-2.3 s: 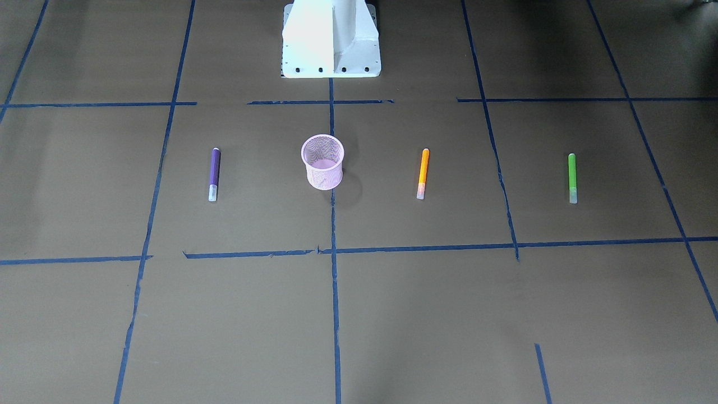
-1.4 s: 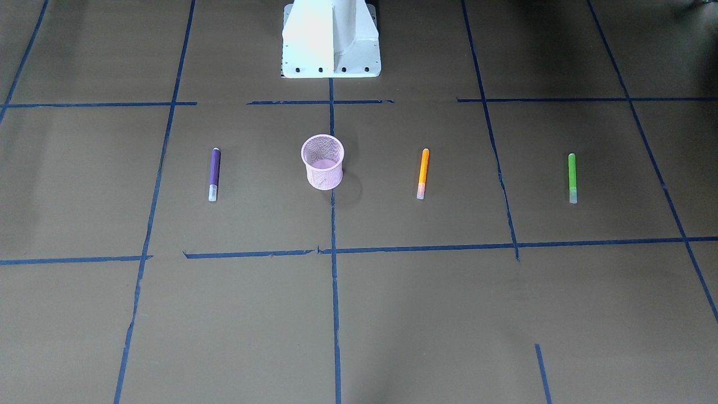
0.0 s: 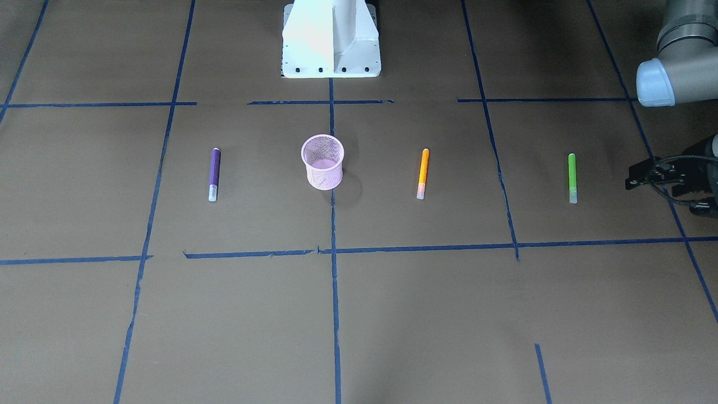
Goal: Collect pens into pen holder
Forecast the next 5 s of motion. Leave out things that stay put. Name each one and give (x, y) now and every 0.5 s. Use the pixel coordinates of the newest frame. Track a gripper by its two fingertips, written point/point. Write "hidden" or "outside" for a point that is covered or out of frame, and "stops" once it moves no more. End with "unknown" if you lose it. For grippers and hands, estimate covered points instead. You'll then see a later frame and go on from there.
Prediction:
robot's left gripper: (672, 192)/(628, 186) (660, 194)/(617, 186) (658, 194)/(616, 186) (657, 194)/(615, 186) (646, 194)/(605, 184) (609, 191)/(570, 182) (606, 192)/(569, 182) (601, 193)/(565, 183) (593, 192)/(558, 182) (592, 192)/(557, 182) (584, 191)/(560, 184)

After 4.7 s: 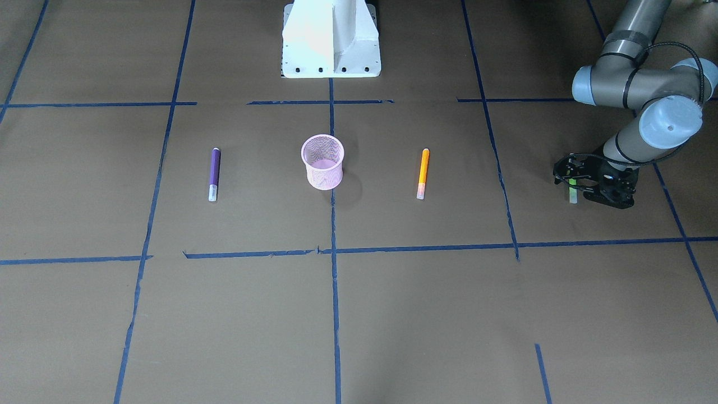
green pen: (572, 178) (571, 178) (570, 178) (569, 178) (553, 186) (525, 193) (448, 188) (406, 176) (364, 163) (322, 150) (322, 154)
robot's left gripper: (592, 191)/(557, 182) (582, 191)/(561, 184) (576, 190)/(564, 186) (571, 189)/(565, 187) (567, 189)/(561, 186) (528, 207)/(521, 203) (439, 200)/(432, 196) (353, 180)/(346, 175) (323, 160)/(317, 154) (316, 158)/(310, 152) (315, 161)/(310, 155)

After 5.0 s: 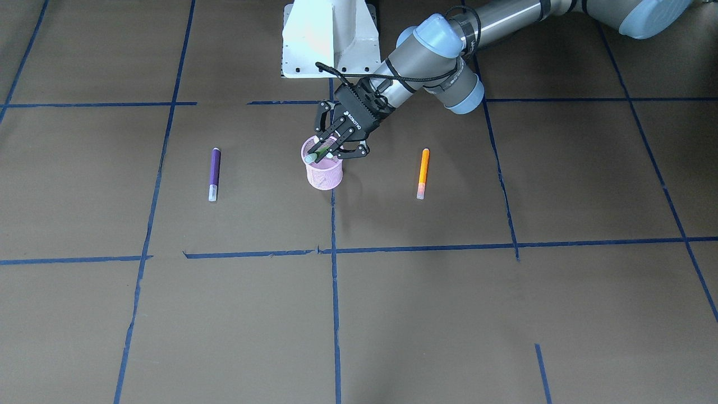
robot's left gripper: (315, 161)/(310, 155) (322, 165)/(308, 148) (336, 171)/(305, 139) (387, 186)/(349, 160) (436, 181)/(397, 163) (449, 177)/(411, 160) (448, 176)/(411, 159) (449, 175)/(412, 159) (453, 175)/(415, 159) (451, 173)/(415, 157) (442, 170)/(408, 156)
robot's right gripper: outside outside outside outside outside outside outside outside outside outside (22, 202)/(13, 206)

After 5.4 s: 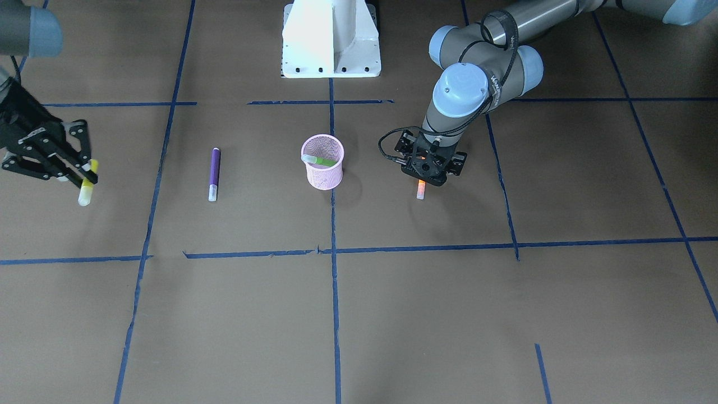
yellow pen: (89, 183) (156, 159) (223, 134) (279, 119) (297, 134) (315, 149) (327, 157) (330, 158) (331, 159) (329, 162) (327, 164)
robot's right gripper: (93, 182)/(84, 186) (155, 149)/(146, 154) (226, 130)/(219, 135) (296, 111)/(288, 116) (324, 102)/(316, 106) (328, 134)/(320, 138) (334, 171)/(326, 175) (342, 164)/(334, 167) (337, 159)/(329, 163) (335, 159)/(328, 162) (346, 148)/(313, 163)

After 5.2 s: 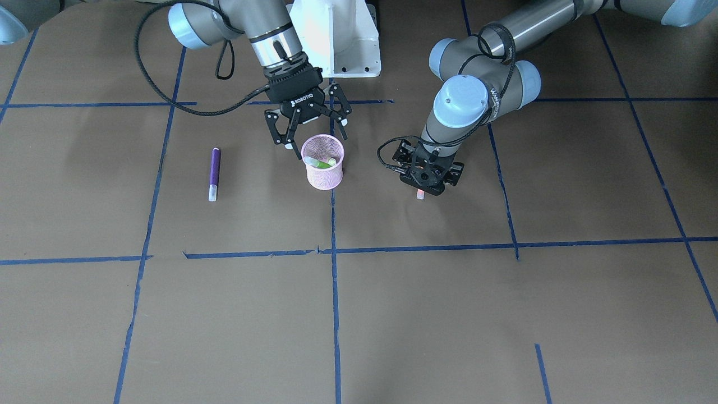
orange pen: (423, 174) (423, 174) (423, 174) (424, 178) (425, 183) (422, 187) (398, 186) (379, 180) (362, 172) (344, 164) (340, 161)
robot's left gripper: (437, 184)/(404, 170) (436, 184)/(404, 170) (429, 183)/(411, 175) (425, 182)/(418, 179) (432, 190)/(425, 188) (423, 192)/(415, 189) (400, 190)/(392, 187) (385, 191)/(376, 187) (355, 181)/(347, 177) (348, 171)/(340, 167) (341, 160)/(334, 155)
robot's right gripper: (344, 141)/(303, 159) (312, 138)/(267, 153) (263, 151)/(216, 164) (254, 154)/(206, 167) (237, 161)/(189, 171) (222, 168)/(177, 174) (223, 172)/(180, 174) (227, 178)/(187, 179) (229, 184)/(191, 186) (235, 178)/(197, 180) (234, 177)/(196, 179)

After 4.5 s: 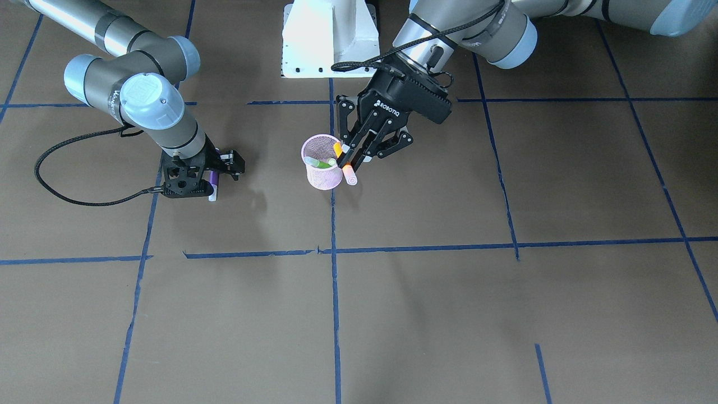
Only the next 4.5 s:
orange pen: (344, 164) (340, 161) (336, 159) (333, 157) (330, 159) (327, 160) stops
robot's left gripper: (348, 171)/(340, 167) (341, 159)/(334, 155) (330, 151)/(323, 148) (336, 163)/(329, 160) (332, 157)/(325, 154) (329, 154)/(322, 151) (345, 155)/(310, 138) (363, 166)/(323, 149) (418, 185)/(375, 175) (492, 192)/(446, 184)

